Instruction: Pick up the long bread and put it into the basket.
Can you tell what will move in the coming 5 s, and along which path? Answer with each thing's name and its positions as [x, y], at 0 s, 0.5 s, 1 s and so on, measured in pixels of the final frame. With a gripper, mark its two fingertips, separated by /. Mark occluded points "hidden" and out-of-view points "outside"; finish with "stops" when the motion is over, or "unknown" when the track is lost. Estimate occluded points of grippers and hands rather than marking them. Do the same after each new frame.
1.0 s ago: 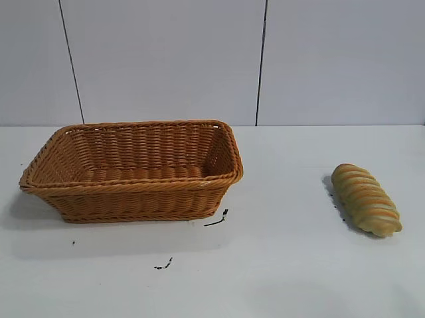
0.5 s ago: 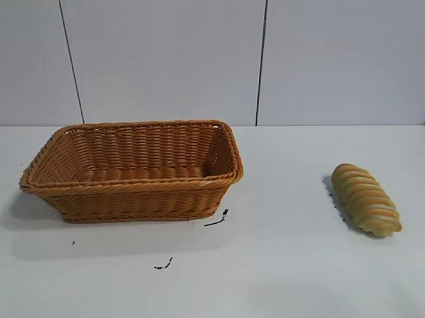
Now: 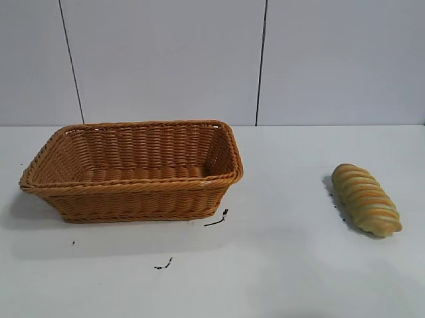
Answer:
long ridged bread loaf: [366, 200] [366, 200] [366, 200] [366, 200] [366, 200] [366, 164] [342, 59] [276, 90] [209, 121] [143, 152] [135, 164]
black robot gripper: outside outside [366, 160]/[418, 157] [336, 189]/[394, 186] [335, 206]/[390, 201] [354, 167]/[375, 160] [328, 65]/[350, 58] [264, 98]/[283, 92] [201, 132]/[216, 125] [137, 166]/[149, 158] [138, 132]/[164, 123]

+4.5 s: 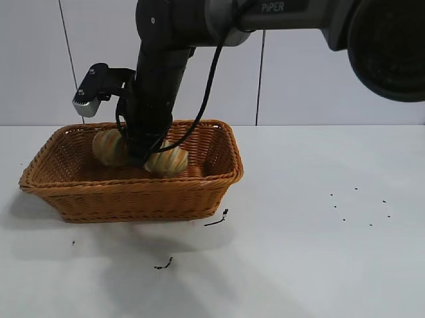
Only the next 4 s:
long ridged bread loaf: [140, 153] [135, 164] [130, 175] [129, 179] stops
black robot gripper: [135, 167]/[146, 160] [138, 131]/[164, 121] [141, 94]/[183, 83] [215, 78]/[263, 72] [304, 76]/[353, 74] [351, 78]/[403, 78] [372, 82]/[424, 81] outside outside

